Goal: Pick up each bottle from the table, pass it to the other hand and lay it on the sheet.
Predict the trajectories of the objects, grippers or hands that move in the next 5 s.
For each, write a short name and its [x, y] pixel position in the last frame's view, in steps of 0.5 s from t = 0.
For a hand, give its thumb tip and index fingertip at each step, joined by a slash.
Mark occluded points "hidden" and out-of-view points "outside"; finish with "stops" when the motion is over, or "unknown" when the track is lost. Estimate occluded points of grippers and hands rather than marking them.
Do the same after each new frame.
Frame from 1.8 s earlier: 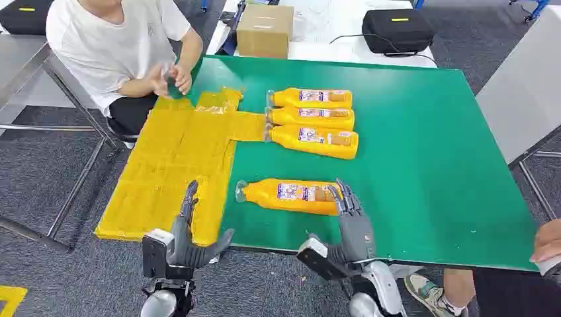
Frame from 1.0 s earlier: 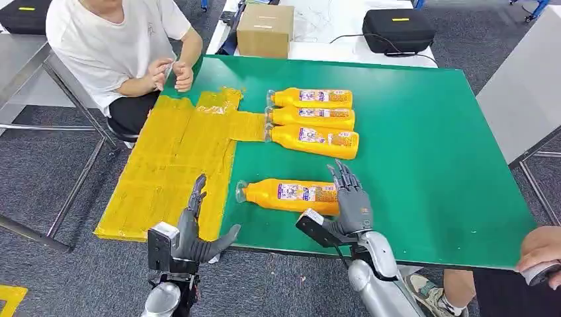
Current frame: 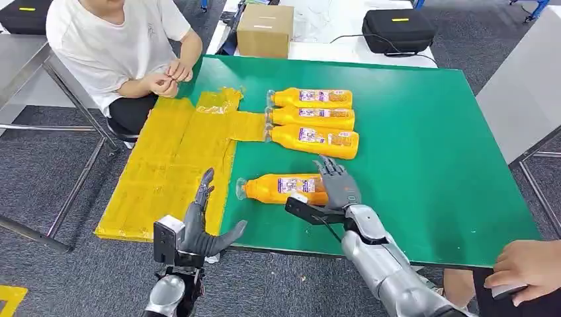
orange detergent bottle: [292, 189] [292, 187] [294, 177] [296, 166] [287, 166] [239, 186] [211, 197] [205, 203] [202, 206] [201, 199] [196, 180]
left robot hand: [245, 222]/[211, 169] [244, 219]/[210, 168] [236, 222]/[205, 172] [227, 226]/[200, 178] [233, 242]/[215, 185] [238, 242]/[218, 191] [239, 238]/[220, 190] [237, 235]/[223, 187] [235, 239]/[223, 192] [231, 227]/[217, 190] [217, 203]/[195, 170]
right robot hand: [309, 204]/[315, 161] [309, 202]/[313, 169] [301, 201]/[313, 173] [290, 199]/[313, 175] [276, 206]/[304, 181] [248, 229]/[263, 191] [231, 242]/[237, 195] [226, 245]/[231, 200] [221, 247]/[226, 201] [215, 252]/[226, 196] [219, 253]/[226, 199]
human hand on the left: [170, 78]/[176, 87] [174, 78]/[180, 86] [175, 79]/[180, 87] [175, 79]/[179, 88] [174, 80]/[179, 89] [174, 80]/[179, 89] [174, 80]/[179, 88] [174, 80]/[180, 88] [174, 80]/[180, 89] [175, 80]/[180, 88] [216, 96]/[229, 96]
human hand on the right: [170, 68]/[173, 78] [176, 68]/[178, 79] [176, 70]/[179, 81] [174, 72]/[178, 84] [173, 73]/[177, 84] [171, 72]/[175, 83] [170, 72]/[175, 83] [169, 72]/[175, 84] [169, 73]/[175, 85] [173, 75]/[179, 85] [176, 81]/[178, 91]

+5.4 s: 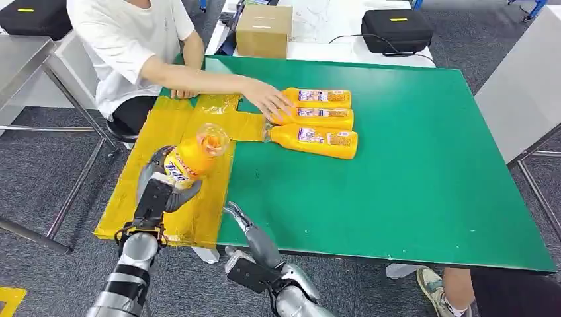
orange detergent bottle: [191, 161] [177, 168] [175, 173] [180, 172] [181, 171] [180, 160] [176, 119] [181, 114] stops
orange detergent bottle: [313, 140] [315, 147] [317, 188] [318, 211] [318, 211] [318, 210] [318, 210] [316, 205] [313, 199] [309, 197] [309, 194]
left robot hand: [201, 182]/[172, 147] [184, 186]/[173, 152] [179, 195]/[179, 154] [180, 187]/[180, 139] [181, 166]/[168, 116] [172, 143]/[131, 96] [158, 180]/[102, 132] [184, 191]/[129, 129] [193, 190]/[141, 126] [197, 188]/[146, 124] [199, 186]/[149, 122]
right robot hand: [228, 250]/[224, 207] [214, 277]/[209, 216] [209, 288]/[201, 218] [217, 283]/[200, 220] [223, 278]/[204, 218] [242, 272]/[244, 201] [326, 231]/[348, 180] [338, 221]/[357, 177] [332, 216]/[347, 173] [328, 214]/[336, 168] [327, 211]/[331, 168]
human hand on the left: [270, 118]/[295, 109] [292, 144]/[317, 141] [294, 186]/[321, 187] [253, 169]/[276, 167] [187, 128]/[201, 123] [145, 158]/[153, 168] [164, 104]/[165, 118] [171, 86]/[174, 98] [176, 72]/[180, 82] [178, 82]/[182, 91] [179, 83]/[183, 92]
human hand on the right: [175, 89]/[174, 97] [174, 89]/[172, 98] outside outside [176, 89]/[177, 98] [175, 88]/[175, 98] [175, 88]/[175, 97] [178, 83]/[178, 93] [181, 74]/[183, 86] stops
human hand with scanner: outside outside outside outside outside outside outside [533, 256]/[557, 271] [524, 267]/[554, 284] [512, 271]/[542, 291] [506, 271]/[531, 291]

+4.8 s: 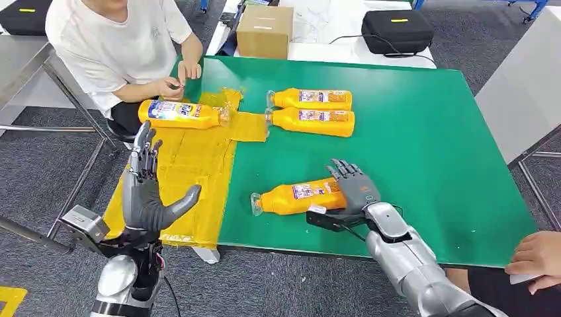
orange detergent bottle: [309, 196] [310, 191] [310, 188] [303, 188] [307, 176] [298, 171] [208, 203] [186, 211] [187, 204] [198, 166] [204, 159]
left robot hand: [198, 186]/[148, 122] [200, 186]/[151, 123] [201, 189]/[153, 126] [204, 200]/[165, 140] [218, 234]/[194, 173] [231, 247]/[210, 184] [233, 241]/[210, 175] [232, 236]/[216, 178] [232, 232]/[217, 194] [209, 192]/[175, 159] [200, 182]/[184, 146]
right robot hand: [325, 213]/[328, 166] [330, 207]/[335, 171] [332, 205]/[338, 174] [328, 216]/[332, 181] [305, 214]/[328, 180] [286, 212]/[318, 182] [238, 239]/[236, 193] [223, 246]/[216, 198] [217, 252]/[227, 201] [203, 253]/[216, 197] [211, 250]/[213, 196]
human hand on the left: [178, 82]/[182, 92] [180, 84]/[184, 93] [181, 84]/[184, 94] [181, 84]/[184, 94] [179, 83]/[183, 92] [178, 82]/[183, 92] [177, 82]/[182, 91] [177, 82]/[181, 91] [181, 70]/[188, 81] [186, 67]/[190, 78] [190, 66]/[195, 74]
human hand on the right: [181, 69]/[182, 83] [182, 70]/[184, 86] [182, 71]/[184, 87] [181, 71]/[183, 88] [180, 70]/[182, 86] [179, 69]/[181, 84] [176, 68]/[177, 81] [175, 67]/[176, 81] [117, 72]/[109, 78] [131, 74]/[123, 79] [136, 77]/[127, 98]
human hand with scanner: [506, 271]/[531, 291] [506, 272]/[530, 291] [534, 271]/[547, 287] outside outside outside outside outside outside outside outside

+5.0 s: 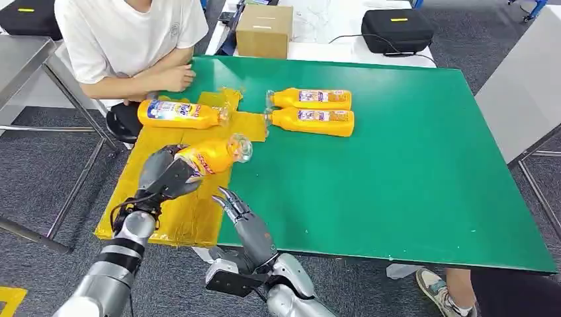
orange detergent bottle: [204, 159] [192, 170] [195, 175] [198, 173] [198, 173] [192, 166] [178, 147] [172, 138] stops
orange detergent bottle: [312, 122] [314, 125] [320, 155] [306, 205] [299, 211] [299, 211] [299, 211] [295, 207] [290, 201] [284, 195] [282, 196]
left robot hand: [200, 182]/[184, 146] [185, 187]/[183, 150] [180, 194]/[194, 153] [187, 190]/[200, 146] [193, 177]/[197, 130] [183, 177]/[169, 131] [164, 203]/[127, 164] [164, 210]/[119, 171] [178, 204]/[134, 161] [188, 199]/[146, 152] [188, 196]/[146, 148]
right robot hand: [211, 250]/[213, 196] [209, 254]/[206, 201] [210, 256]/[205, 202] [212, 258]/[206, 205] [211, 261]/[205, 207] [233, 256]/[235, 203] [292, 238]/[312, 188] [315, 227]/[337, 180] [314, 219]/[328, 177] [312, 213]/[319, 175] [310, 212]/[315, 177]
human hand on the left: [190, 66]/[195, 74] [258, 92]/[276, 84] [287, 155]/[310, 152] [273, 180]/[296, 177] [246, 145]/[266, 137] [196, 131]/[210, 126] [179, 129]/[183, 139] [177, 108]/[179, 116] [186, 74]/[190, 69] [193, 47]/[199, 32] [193, 47]/[199, 32]
human hand on the right: [136, 77]/[127, 98] [141, 97]/[134, 110] [142, 98]/[135, 111] [141, 98]/[134, 110] [144, 97]/[136, 107] [149, 97]/[138, 105] [150, 98]/[138, 106] [146, 97]/[136, 106] [141, 93]/[133, 105] [136, 90]/[130, 104] [136, 91]/[130, 105]
human hand with scanner: outside outside outside outside outside outside [557, 278]/[560, 285] [549, 279]/[559, 289] [537, 280]/[558, 295] [527, 281]/[556, 300] [525, 283]/[555, 300]

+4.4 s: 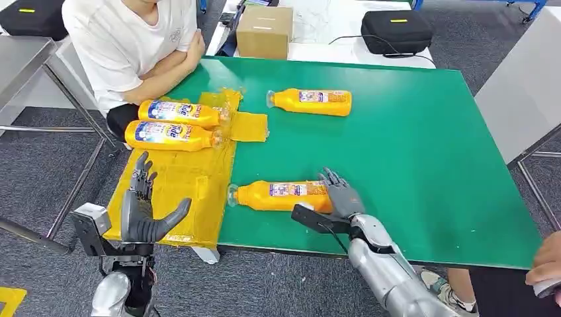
orange detergent bottle: [285, 195] [282, 196] [280, 196] [278, 196] [281, 179] [284, 174] [252, 172] [217, 188] [203, 200] [202, 200] [194, 178]
left robot hand: [188, 200]/[146, 152] [188, 197]/[146, 149] [188, 193]/[145, 145] [188, 191]/[145, 143] [146, 185]/[88, 151] [163, 200]/[120, 160] [217, 223]/[194, 170] [232, 222]/[213, 164] [232, 220]/[213, 161] [233, 220]/[217, 175] [225, 195]/[187, 165]
right robot hand: [312, 213]/[320, 175] [310, 212]/[316, 176] [308, 212]/[312, 178] [307, 212]/[309, 179] [304, 215]/[314, 181] [303, 211]/[317, 178] [274, 213]/[289, 175] [246, 229]/[257, 185] [231, 239]/[238, 193] [222, 245]/[234, 187] [240, 224]/[258, 172]
human hand on the left: [193, 47]/[199, 32] [193, 47]/[199, 32] [193, 47]/[199, 32] [193, 47]/[199, 32] [193, 46]/[198, 30] [193, 46]/[198, 30] [193, 46]/[198, 30] [193, 46]/[198, 30] [193, 46]/[198, 30] [193, 46]/[198, 30] [210, 33]/[220, 35]
human hand with scanner: [527, 280]/[557, 300] [526, 282]/[555, 300] [524, 285]/[553, 300] [525, 282]/[554, 292] [543, 285]/[559, 291] outside outside outside outside outside outside

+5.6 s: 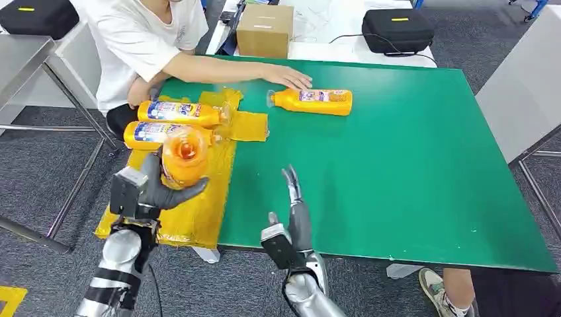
orange detergent bottle: [185, 159] [181, 169] [177, 179] [176, 187] [184, 192] [188, 190] [170, 165] [166, 157] stops
orange detergent bottle: [311, 101] [309, 138] [307, 175] [307, 205] [310, 205] [313, 206] [311, 206] [310, 195] [311, 188] [314, 188] [301, 185]
left robot hand: [207, 180]/[162, 146] [197, 189]/[171, 151] [187, 198]/[180, 156] [180, 202]/[182, 156] [184, 186]/[160, 137] [184, 173]/[138, 121] [172, 173]/[117, 123] [180, 170]/[126, 121] [185, 170]/[135, 120] [189, 171]/[143, 120] [209, 204]/[176, 153]
right robot hand: [272, 214]/[283, 170] [281, 221]/[288, 176] [291, 229]/[294, 182] [296, 237]/[298, 187] [285, 242]/[295, 188] [281, 242]/[299, 187] [307, 220]/[327, 176] [309, 208]/[323, 168] [310, 204]/[319, 173] [313, 204]/[320, 177] [300, 212]/[311, 176]
human hand on the left: [295, 88]/[310, 86] [288, 98]/[302, 93] [281, 107]/[294, 101] [263, 121]/[275, 118] [205, 156]/[210, 172] [155, 180]/[155, 208] [140, 153]/[143, 170] [129, 146]/[118, 166] [129, 142]/[120, 165] [133, 141]/[128, 164] [119, 140]/[125, 169]
human hand on the right: [144, 96]/[132, 107] outside outside outside outside outside outside outside [160, 2]/[165, 0] [158, 4]/[162, 0] outside

